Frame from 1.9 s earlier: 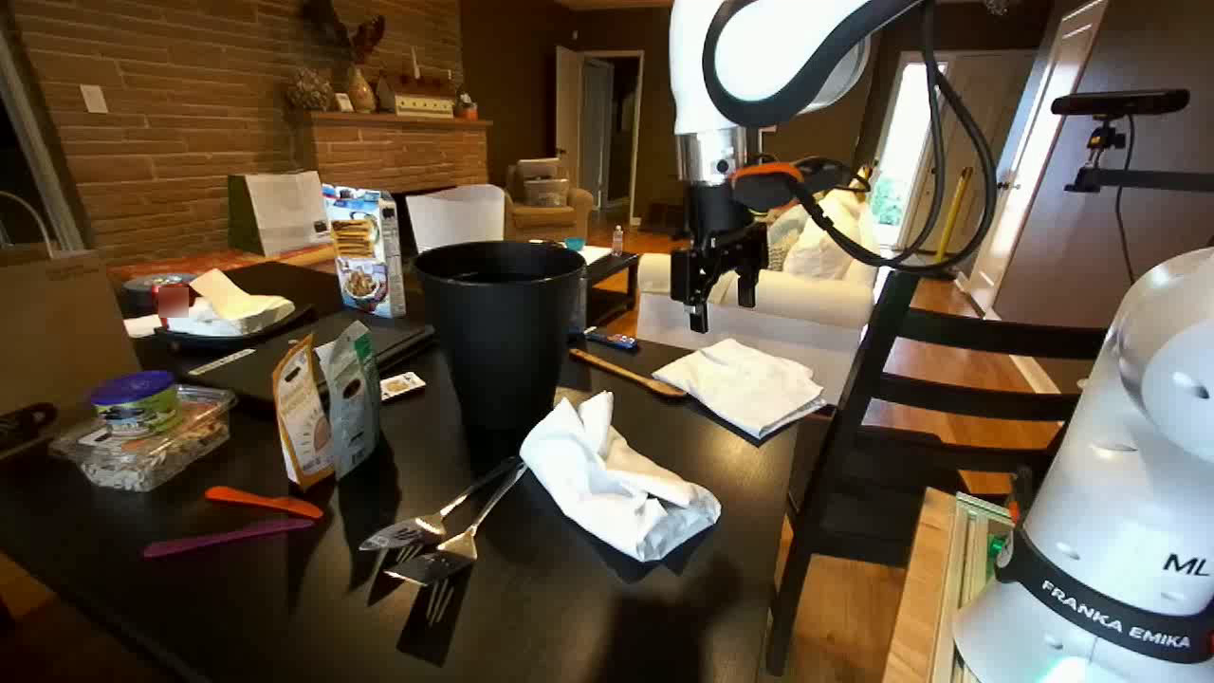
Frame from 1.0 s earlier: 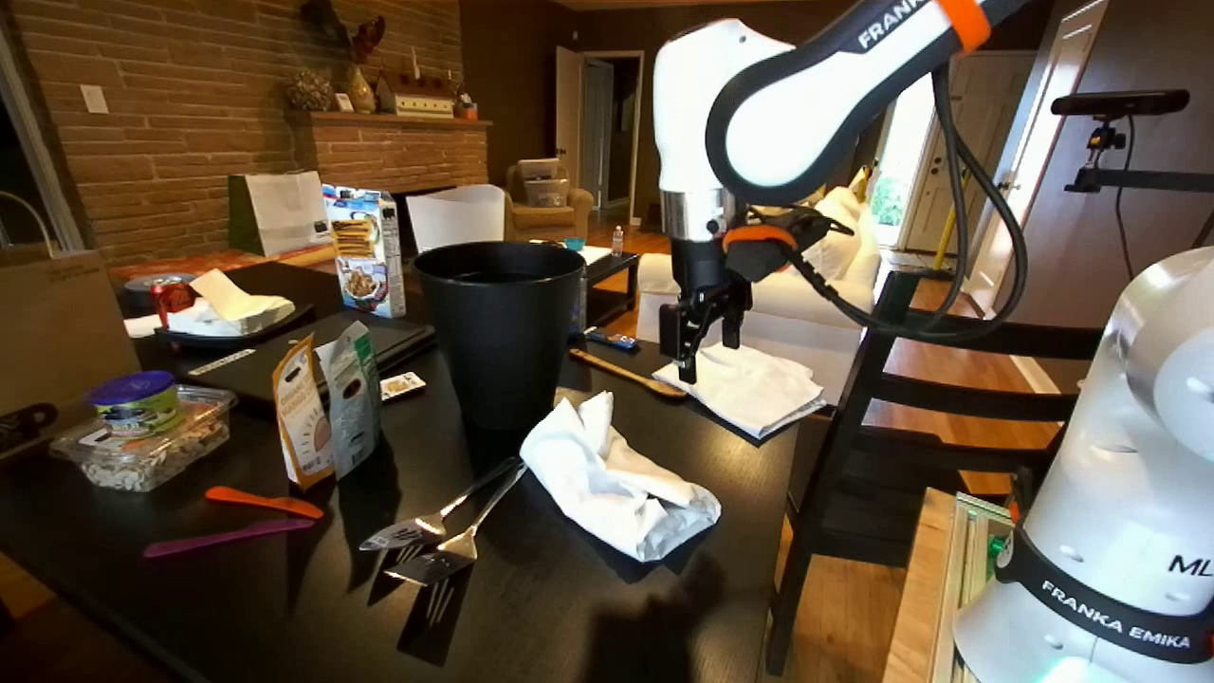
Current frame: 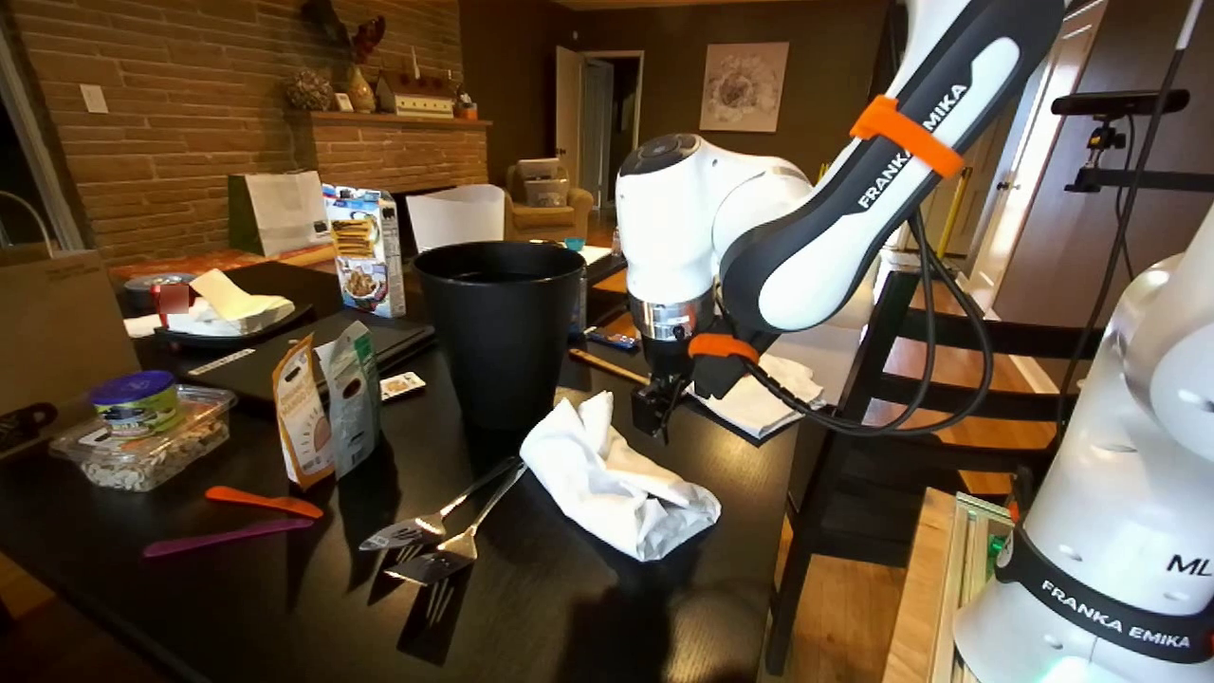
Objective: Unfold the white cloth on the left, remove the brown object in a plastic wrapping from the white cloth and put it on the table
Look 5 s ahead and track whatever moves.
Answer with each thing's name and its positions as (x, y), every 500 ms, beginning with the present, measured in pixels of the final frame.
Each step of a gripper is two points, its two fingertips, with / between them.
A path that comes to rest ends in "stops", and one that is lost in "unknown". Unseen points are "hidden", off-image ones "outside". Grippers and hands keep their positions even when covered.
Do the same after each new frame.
white cloth: (615, 484) (615, 484) (615, 484) (615, 484) (615, 483) (619, 480) (634, 478) stops
gripper: (699, 396)/(660, 438) (682, 412)/(636, 449) (653, 431)/(605, 465) (623, 457)/(592, 477) (612, 452)/(609, 454) (643, 427)/(641, 428) (688, 404)/(673, 417) (715, 369)/(679, 400) (713, 408)/(663, 433) (699, 448)/(640, 460) (686, 477)/(625, 484)

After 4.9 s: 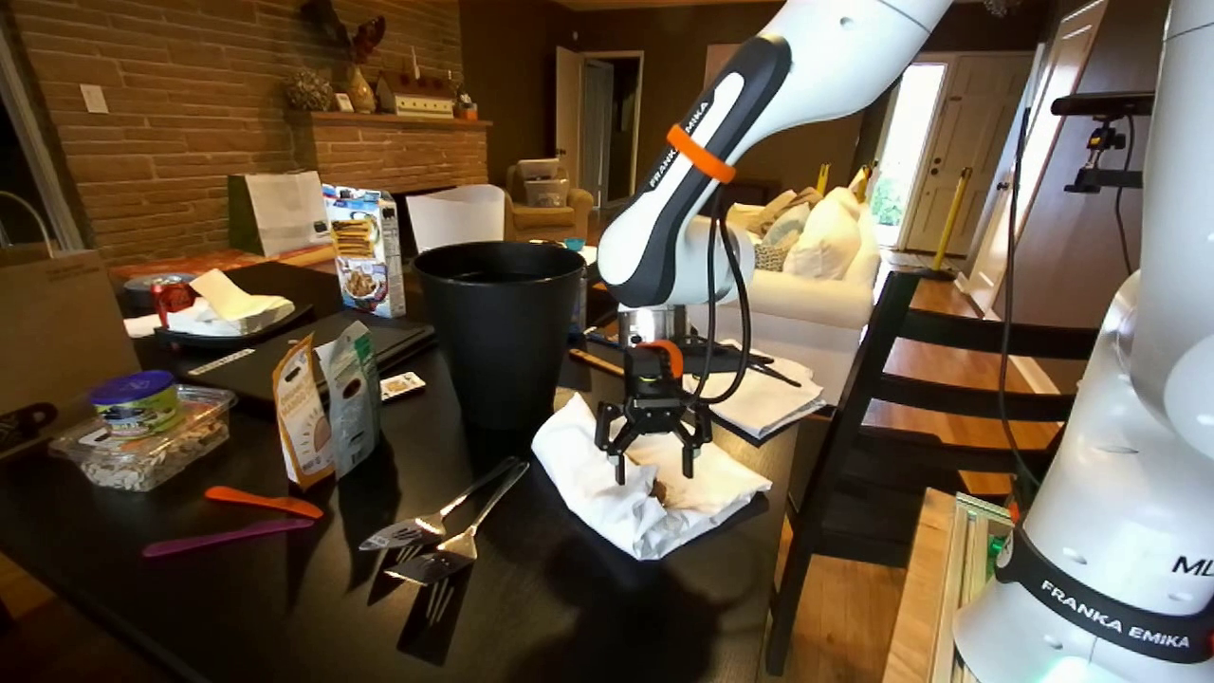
white cloth: (643, 476) (643, 476) (643, 476) (643, 476) (642, 478) (637, 482) (630, 490) (623, 496) (605, 508) stops
gripper: (687, 474)/(626, 481) (675, 487)/(615, 492) (666, 489)/(608, 491) (649, 493)/(612, 492) (626, 492)/(622, 492) (602, 504)/(600, 504) (594, 522)/(592, 523) (590, 510)/(580, 515) (588, 465)/(553, 476) (657, 446)/(618, 470) (684, 439)/(647, 467)

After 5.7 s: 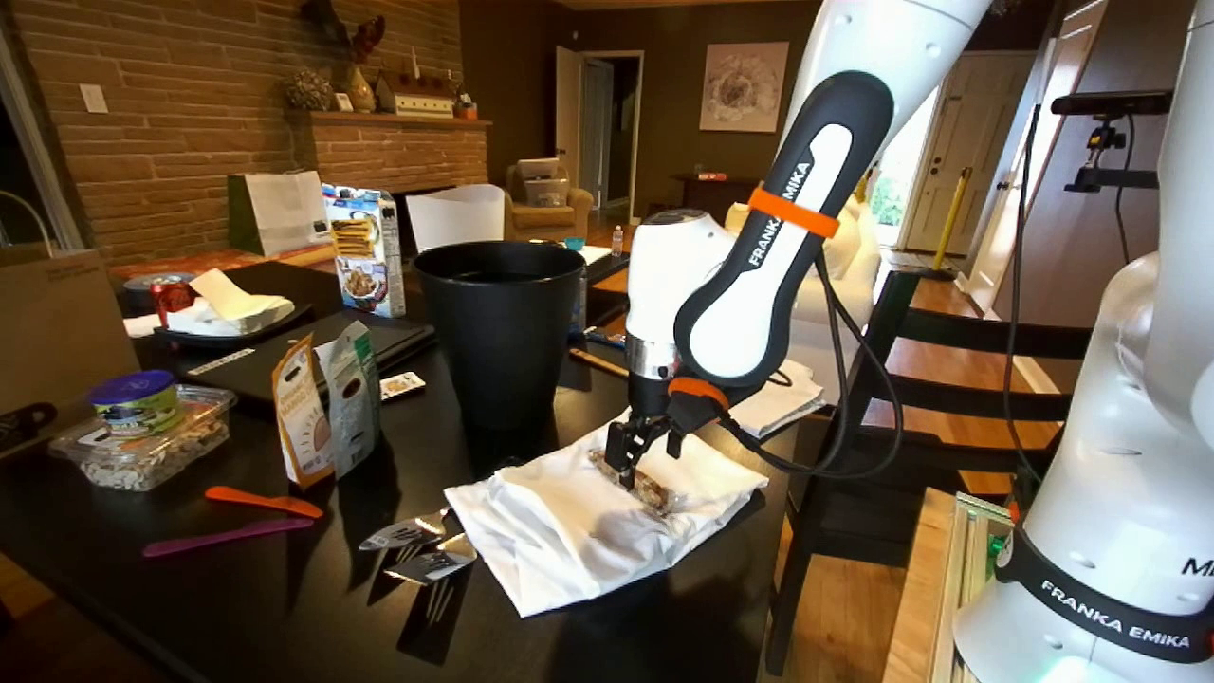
brown snack bar in plastic wrapping: (632, 482) (632, 482) (632, 482) (630, 465) (646, 426) (676, 409) (709, 411) (725, 418) (721, 431) stops
gripper: (671, 455)/(628, 483) (662, 459)/(619, 485) (645, 470)/(617, 484) (634, 463)/(619, 469) (641, 418)/(627, 423) (689, 389)/(677, 396) (726, 400)/(715, 408) (731, 410)/(719, 417) (722, 425)/(711, 432) (720, 407)/(688, 426) (713, 367)/(674, 391)

